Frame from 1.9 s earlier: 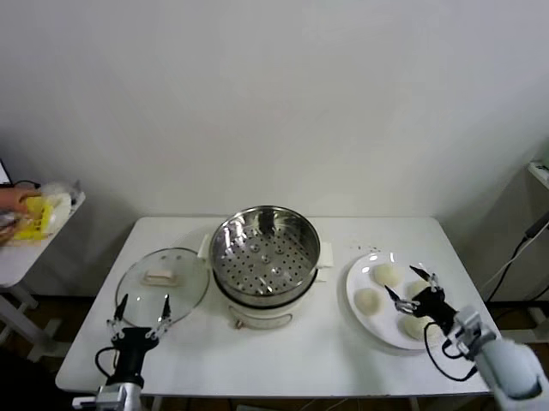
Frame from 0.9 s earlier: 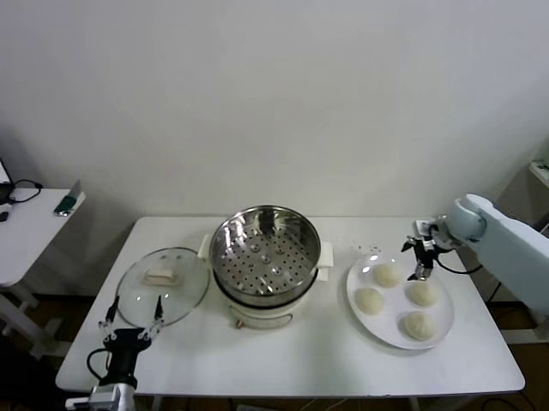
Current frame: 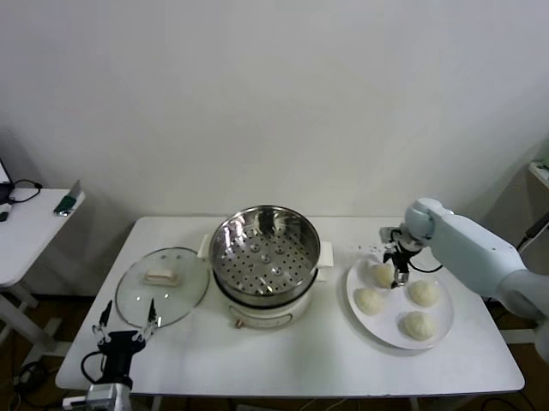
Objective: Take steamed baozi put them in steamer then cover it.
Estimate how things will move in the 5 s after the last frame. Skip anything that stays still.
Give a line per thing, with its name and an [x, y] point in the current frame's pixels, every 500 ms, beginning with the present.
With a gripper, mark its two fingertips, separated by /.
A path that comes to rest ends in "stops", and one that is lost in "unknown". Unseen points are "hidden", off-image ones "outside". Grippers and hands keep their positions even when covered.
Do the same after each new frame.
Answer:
white baozi: [386, 275] [385, 272] [377, 234] [330, 200] [284, 209] [271, 232] [270, 237] stops
robot's left gripper: [110, 300]/[151, 298] [106, 302]/[148, 300] [105, 307]/[146, 303] [105, 310]/[147, 307] [102, 309]/[145, 305] [105, 307]/[148, 303] [106, 310]/[149, 306] [104, 315]/[147, 310] [104, 317]/[147, 313] [100, 321]/[143, 316] [95, 327]/[138, 322]
robot's right gripper: [386, 265]/[393, 289] [387, 260]/[394, 282] [366, 211]/[380, 231] [309, 187]/[333, 201] [266, 209]/[292, 213] [261, 234]/[286, 236] [256, 235]/[286, 237] [267, 206]/[296, 219] [337, 201]/[349, 229] [378, 259]/[386, 287] [374, 285]/[381, 313]

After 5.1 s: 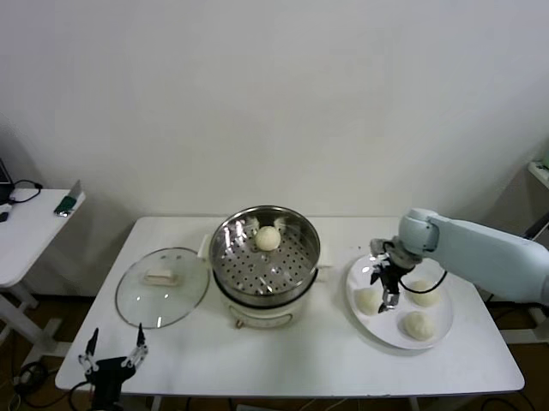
white baozi: [369, 301] [368, 299] [368, 294] [345, 262] [306, 215] [275, 214] [251, 243] [237, 261] stops
robot's left gripper: [96, 328]/[139, 322] [96, 330]/[139, 324] [96, 333]/[139, 327] [101, 332]/[144, 327] [111, 330]/[153, 326] [110, 333]/[153, 330] [110, 331]/[153, 329] [109, 331]/[152, 329] [107, 331]/[151, 328] [109, 328]/[152, 326] [107, 334]/[150, 331]
robot's right gripper: [373, 287]/[380, 315] [370, 290]/[376, 316] [370, 287]/[375, 309] [364, 233]/[368, 255] [307, 188]/[310, 211] [256, 217]/[260, 240] [240, 246]/[245, 268] [240, 244]/[246, 271] [276, 220]/[285, 248] [358, 245]/[369, 275] [411, 294]/[424, 325]

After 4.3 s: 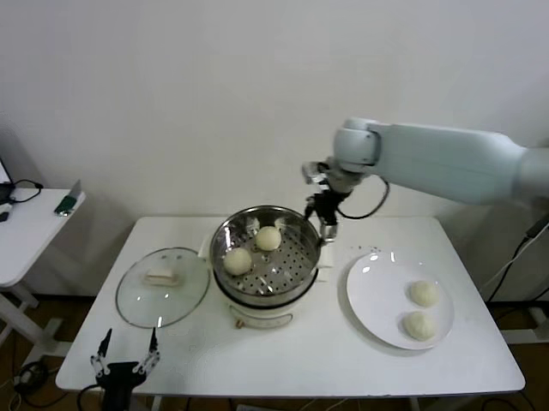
white baozi: [419, 325] [419, 325] [419, 325] [419, 325] [412, 304] [378, 251] [324, 235] [282, 258] [271, 279] stops
robot's left gripper: [110, 328]/[153, 326] [107, 331]/[150, 329] [104, 336]/[148, 333] [104, 338]/[148, 335] [108, 338]/[151, 335] [113, 339]/[156, 337] [114, 335]/[157, 333] [112, 330]/[155, 328] [113, 330]/[155, 328] [112, 328]/[155, 326] [113, 324]/[155, 324]
robot's right gripper: [324, 227]/[335, 256] [397, 278]/[410, 309] [418, 307]/[431, 338] [419, 316]/[431, 343] [413, 297]/[426, 321] [367, 230]/[390, 247] [301, 222]/[329, 230] [266, 264]/[294, 265] [257, 284]/[288, 282] [256, 266]/[291, 266] [304, 220]/[330, 242]

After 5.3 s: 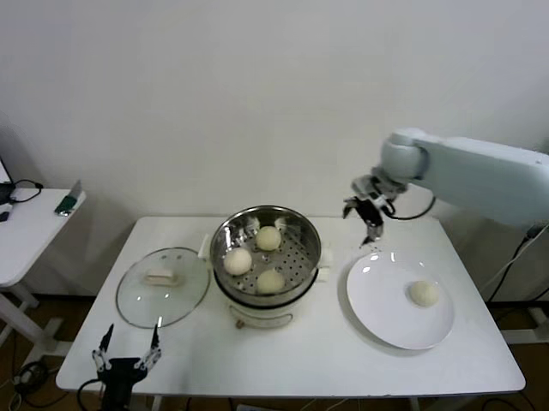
white baozi: [423, 293] [423, 293] [423, 293] [422, 293] [409, 267] [375, 210] [312, 201] [288, 228] [291, 249] [293, 254] [293, 254]
robot's left gripper: [112, 324]/[154, 323] [111, 325]/[154, 325] [107, 329]/[150, 328] [107, 329]/[150, 329] [104, 331]/[148, 330] [117, 329]/[160, 330] [124, 327]/[167, 330] [121, 325]/[164, 328] [121, 324]/[163, 328] [121, 323]/[164, 326] [115, 313]/[158, 316]
robot's right gripper: [358, 224]/[373, 251] [410, 262]/[421, 290] [421, 279]/[431, 306] [423, 283]/[432, 307] [416, 269]/[422, 289] [371, 197]/[374, 218] [304, 189]/[307, 211] [292, 223]/[297, 244] [296, 242]/[302, 263] [295, 235]/[302, 262] [288, 209]/[294, 237]

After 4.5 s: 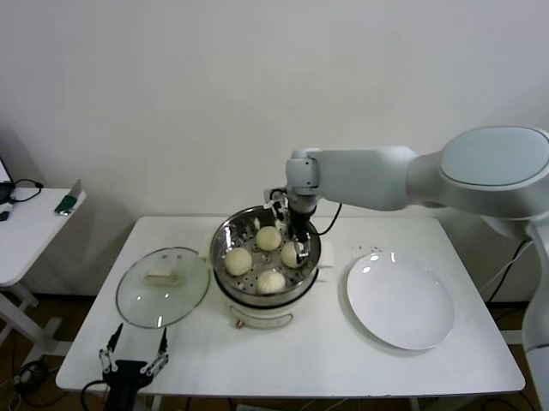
glass lid with white handle: [163, 288] [163, 288] [163, 288] [163, 288] [163, 288] [163, 288] [163, 288] [163, 288] [162, 287] [159, 286] [135, 273]
robot's left gripper: [121, 323]/[164, 326] [115, 313]/[158, 316] [118, 293]/[161, 299] [120, 272]/[160, 285] [145, 269]/[160, 290] [158, 265]/[161, 285] [159, 260]/[161, 280] [161, 252]/[164, 271] [161, 253]/[163, 265] [161, 258]/[162, 260] [133, 249]/[134, 251]
robot's right gripper: [295, 235]/[302, 262] [288, 209]/[294, 237] [301, 178]/[292, 208] [350, 170]/[327, 189] [417, 208]/[386, 215] [456, 247]/[423, 249] [477, 265]/[442, 267] [488, 278]/[452, 280] [486, 286]/[450, 289] [484, 287]/[448, 290] [485, 281]/[450, 285]

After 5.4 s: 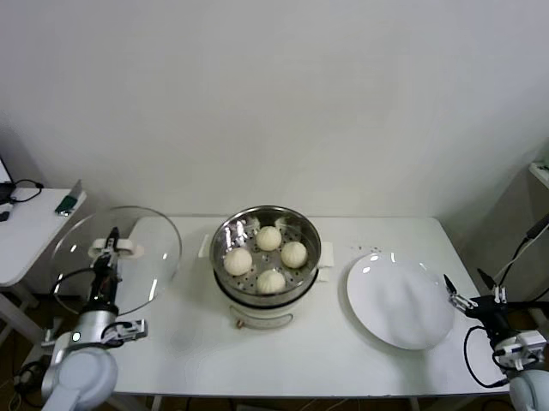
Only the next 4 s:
glass lid with white handle: [116, 262] [178, 243] [249, 243] [266, 244] [266, 248] stops
robot's left gripper: [115, 229]/[116, 231] [177, 206]/[178, 208] [247, 210]/[248, 212] [267, 210]/[267, 212] [267, 213]/[267, 216] [264, 216]/[265, 219] [263, 215]/[264, 222] [251, 210]/[257, 233] [202, 224]/[224, 248]
robot's right gripper: [480, 271]/[445, 276] [463, 262]/[430, 267] [468, 264]/[435, 269] [470, 267]/[436, 272] [472, 264]/[438, 269] [470, 261]/[436, 266] [468, 260]/[435, 265] [471, 259]/[437, 262] [466, 258]/[432, 262]

